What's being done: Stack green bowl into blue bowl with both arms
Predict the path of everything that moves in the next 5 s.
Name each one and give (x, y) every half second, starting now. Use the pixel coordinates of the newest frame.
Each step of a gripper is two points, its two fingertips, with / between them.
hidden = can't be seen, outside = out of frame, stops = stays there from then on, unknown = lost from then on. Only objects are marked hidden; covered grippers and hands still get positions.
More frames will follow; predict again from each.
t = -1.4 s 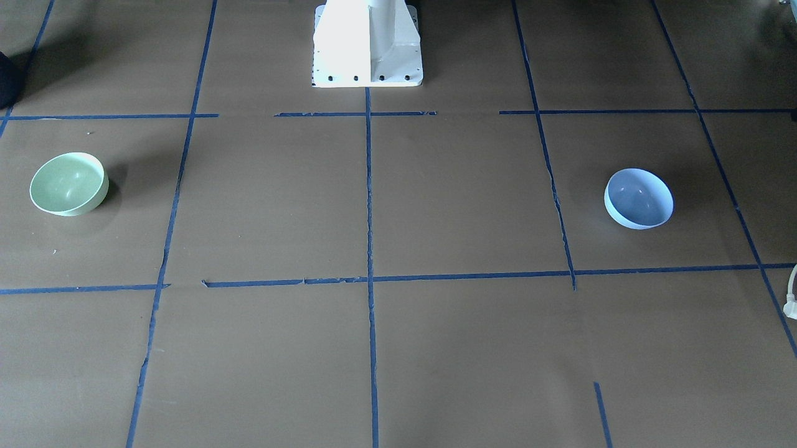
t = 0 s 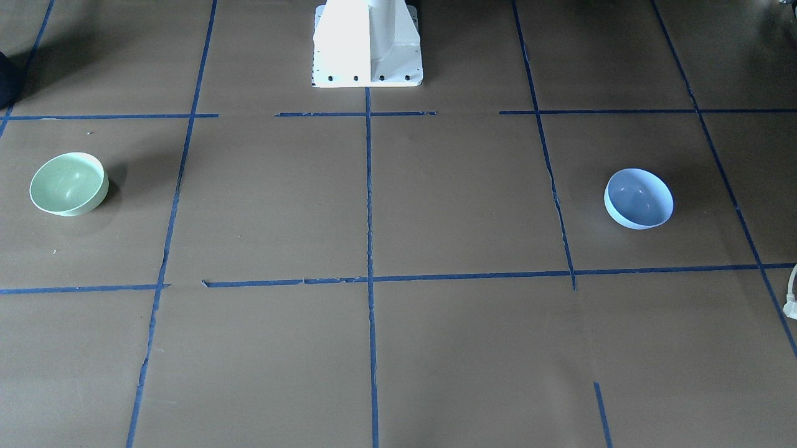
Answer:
blue bowl: (639, 199) (639, 199) (639, 199) (639, 199) (578, 207) (513, 216) (450, 214) (390, 201) (377, 197) stops
robot's left gripper: outside (758, 168)/(716, 164) (698, 188)/(662, 187) (676, 202)/(651, 202) (652, 203)/(648, 203) (597, 216)/(596, 217) (447, 202)/(445, 202) (406, 191)/(404, 191) (409, 187)/(397, 189) (518, 182)/(472, 183) (748, 182)/(694, 172)

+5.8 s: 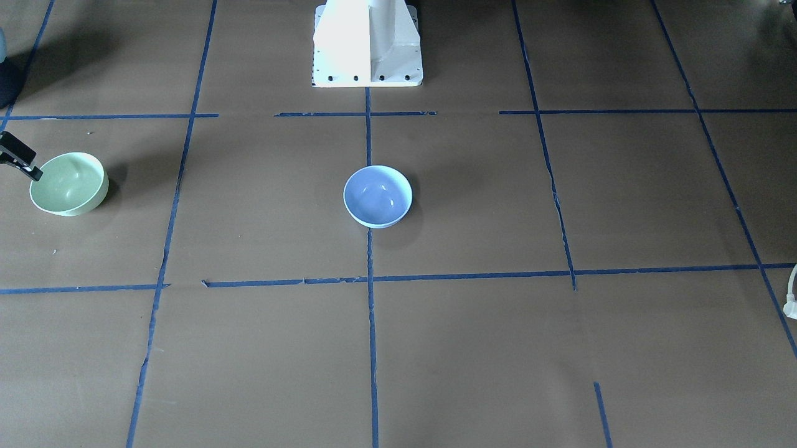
green bowl: (68, 184) (68, 184) (99, 185) (192, 187) (284, 189) (356, 190) (372, 188) (376, 189) stops
robot's right gripper: (41, 176)/outside (50, 184)/(17, 186) (53, 187)/(46, 188) (108, 195)/(106, 195) (257, 189)/(255, 189) (332, 184)/(330, 183) (344, 180)/(342, 180) (351, 179)/(348, 178) (355, 194)/(327, 187) (259, 237)/(209, 231) (63, 252)/(1, 258)

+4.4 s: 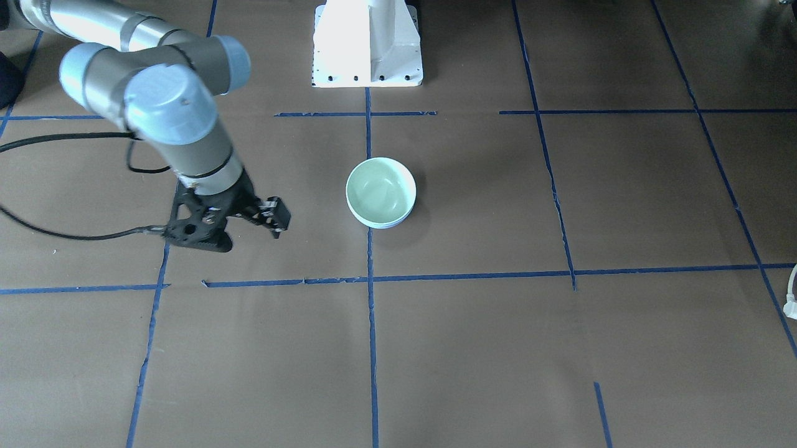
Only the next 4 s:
robot's right gripper: (278, 231)/(229, 225) (86, 254)/(24, 259) outside outside outside outside outside stops

